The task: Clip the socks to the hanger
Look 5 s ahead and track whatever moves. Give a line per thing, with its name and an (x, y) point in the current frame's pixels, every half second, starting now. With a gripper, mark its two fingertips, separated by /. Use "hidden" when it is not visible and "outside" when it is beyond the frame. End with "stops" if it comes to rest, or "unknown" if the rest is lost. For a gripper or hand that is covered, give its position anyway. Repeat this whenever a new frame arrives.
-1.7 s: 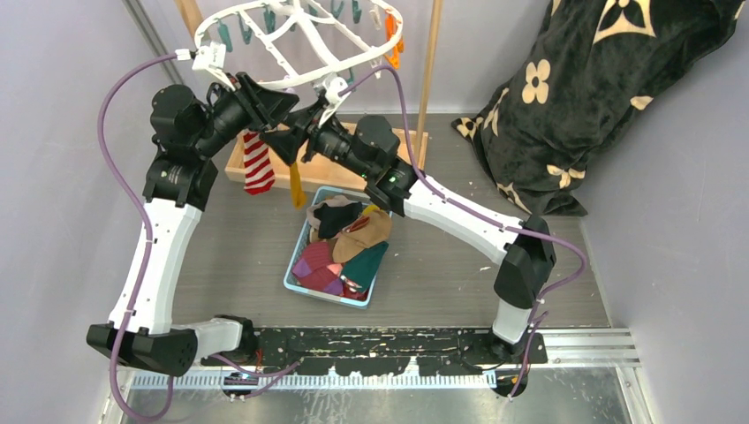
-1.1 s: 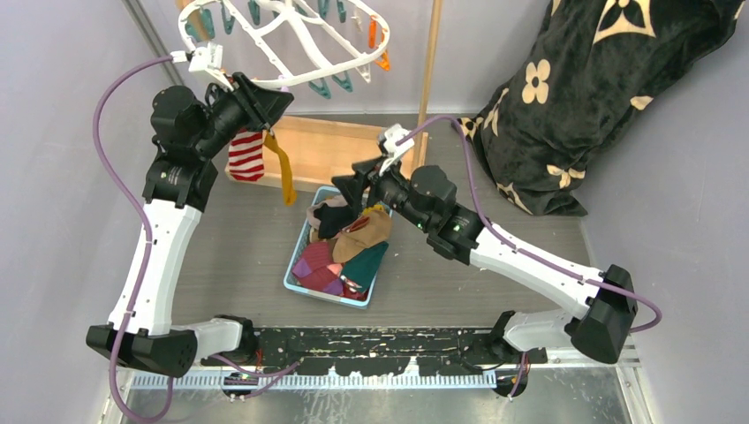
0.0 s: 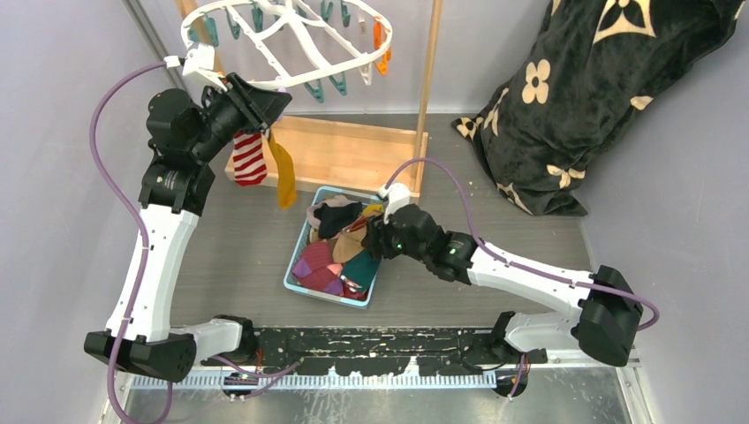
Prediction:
tan sock: (357, 239) (357, 239) hidden hidden hidden hidden (329, 234) (331, 236) (319, 222) (316, 229) (321, 304)
green Christmas sock: (363, 267) (363, 267) (360, 268) (353, 266) (346, 267) (343, 265) (337, 268) (319, 273) (304, 267) (299, 270) (298, 271)
robot's right gripper: (363, 243)/(379, 234) (351, 257)/(367, 238) (341, 264)/(350, 244) (341, 244)/(342, 242) (331, 243)/(339, 230) (334, 238)/(335, 237) (320, 224)/(320, 224) (311, 228)/(311, 228) (318, 177)/(318, 177) (307, 195)/(307, 195) (295, 291)/(307, 269)

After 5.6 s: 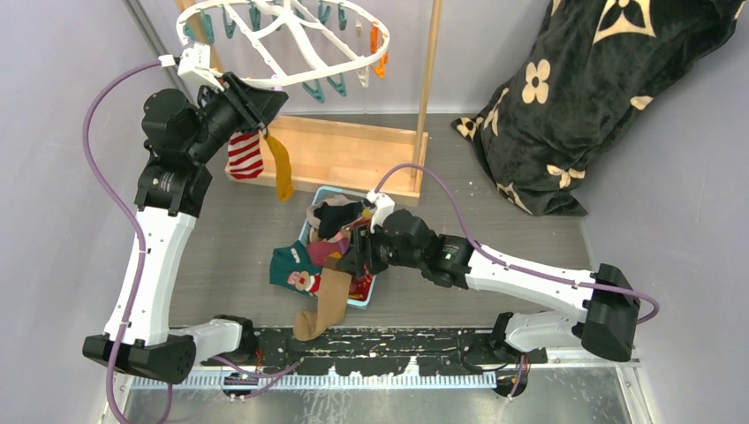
tan sock: (326, 303) (326, 303) (326, 303) (326, 303) (326, 303) (324, 292) (321, 277) (352, 167) (333, 165) (311, 167) (289, 170)
robot's right gripper: (338, 263)/(354, 257) (338, 269)/(350, 267) (338, 268)/(348, 266) (337, 268)/(341, 268) (336, 261)/(342, 260) (339, 269)/(346, 268) (340, 236)/(340, 236) (329, 145)/(330, 144) (307, 150)/(307, 150) (291, 132)/(291, 132) (288, 143)/(288, 143)

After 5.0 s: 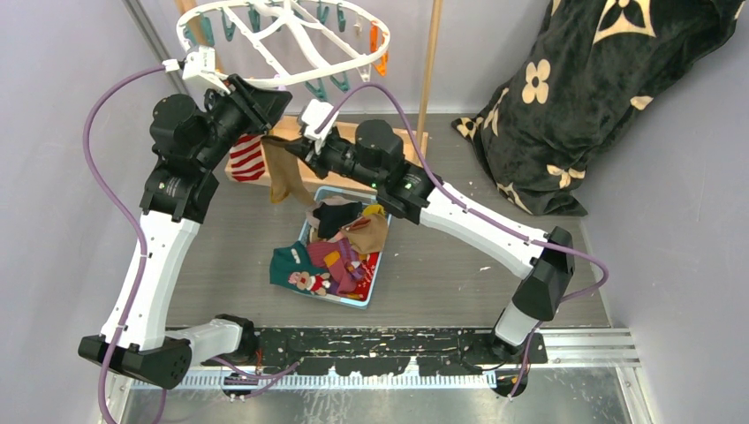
tan sock: (288, 170) (298, 158) (296, 158) (294, 161) (291, 162) (291, 160) (291, 160) (291, 159) (291, 159) (290, 162) (298, 162)
red and white striped sock: (246, 152) (249, 153) (248, 153) (248, 153) (250, 153) (251, 153) (251, 153) (251, 153) (253, 154) (258, 155) (263, 159)
robot's left gripper: (280, 95)/(288, 93) (281, 95)/(288, 93) (281, 95)/(289, 93) (281, 95)/(289, 93) (283, 94)/(290, 93) (282, 94)/(290, 92) (282, 94)/(290, 93) (283, 94)/(291, 93) (285, 92)/(293, 91) (293, 96)/(300, 95) (295, 95)/(302, 96)
robot's right gripper: (288, 143)/(289, 142) (294, 124)/(294, 124) (293, 124)/(293, 124) (289, 123)/(290, 122) (288, 126)/(288, 126) (287, 127)/(287, 127) (285, 124)/(285, 124) (288, 121)/(288, 120) (286, 120)/(286, 120) (287, 126)/(287, 126) (296, 122)/(297, 121)

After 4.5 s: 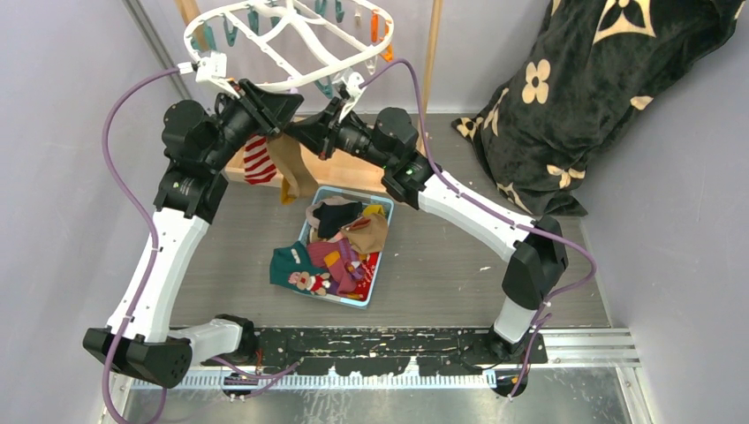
tan sock: (290, 162) (298, 162) (300, 158) (304, 164) (308, 163) (310, 157) stops
robot's right gripper: (288, 127)/(288, 127) (297, 121)/(297, 121) (300, 122)/(300, 121) (306, 131)/(306, 131) (311, 137)/(311, 137) (309, 123)/(309, 123) (306, 133)/(306, 133) (304, 130)/(304, 130) (304, 128)/(304, 127) stops

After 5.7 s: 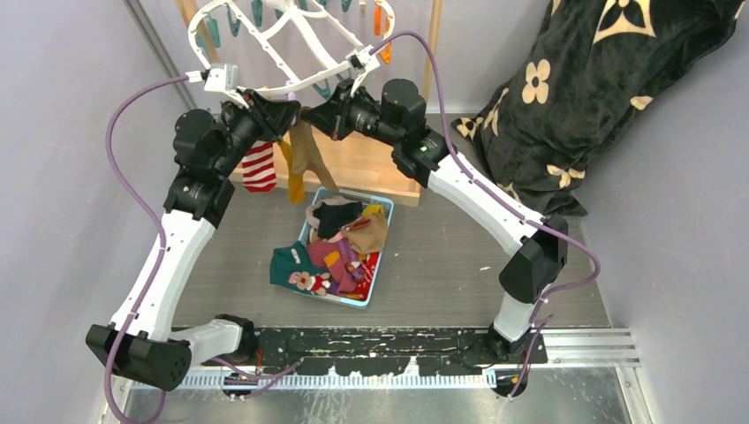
tan sock: (308, 153) (306, 160) (303, 163) (301, 164) (302, 163) (303, 163) (304, 163) (304, 163) (307, 162) (302, 157) (294, 163)
mustard yellow sock: (293, 167) (294, 167) (292, 167) (292, 167) (294, 167) (294, 167) (294, 167) (295, 167) (283, 165) (281, 167) (274, 156)
red and white striped sock: (259, 160) (258, 156) (258, 154) (260, 157) (260, 158) (260, 156) (261, 157) (262, 159) (253, 153) (251, 153) (253, 136)
robot's left gripper: (289, 101)/(295, 102) (289, 101)/(295, 102) (289, 101)/(295, 102) (290, 101)/(296, 102) (291, 102)/(297, 102) (291, 102)/(297, 102) (291, 102)/(297, 102) (290, 101)/(298, 102) (281, 100)/(302, 101) (273, 98)/(292, 98) (243, 91)/(270, 89)
robot's right gripper: (304, 114)/(304, 114) (302, 127)/(302, 127) (298, 136)/(298, 136) (296, 133)/(296, 133) (299, 129)/(299, 129) (300, 127)/(300, 126) (299, 132)/(299, 132) (300, 129)/(300, 129) (301, 127)/(302, 125) (311, 127)/(326, 119) (327, 118)/(347, 107)

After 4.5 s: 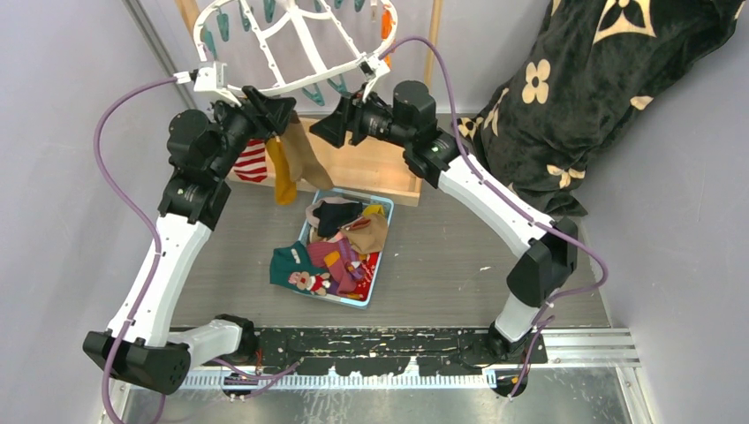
red and white striped sock: (250, 153) (253, 136) (247, 138) (258, 132) (247, 147) (256, 136) (250, 147) (253, 157) (251, 157) (247, 150) (245, 142)
robot's left gripper: (273, 98)/(292, 97) (243, 91)/(270, 89) (249, 96)/(271, 94) (267, 120)/(282, 119) (268, 121)/(283, 120) (269, 121)/(284, 120) (270, 122)/(290, 120) (281, 108)/(301, 105) (279, 103)/(299, 99) (260, 95)/(281, 91) (259, 95)/(280, 90)
robot's right gripper: (312, 127)/(327, 119) (327, 118)/(347, 107) (320, 117)/(339, 107) (304, 121)/(322, 111) (302, 114)/(320, 104) (302, 108)/(316, 100) (297, 110)/(301, 107) (290, 108)/(294, 105) (287, 110)/(290, 107) (290, 121)/(300, 112) (299, 101)/(316, 90)

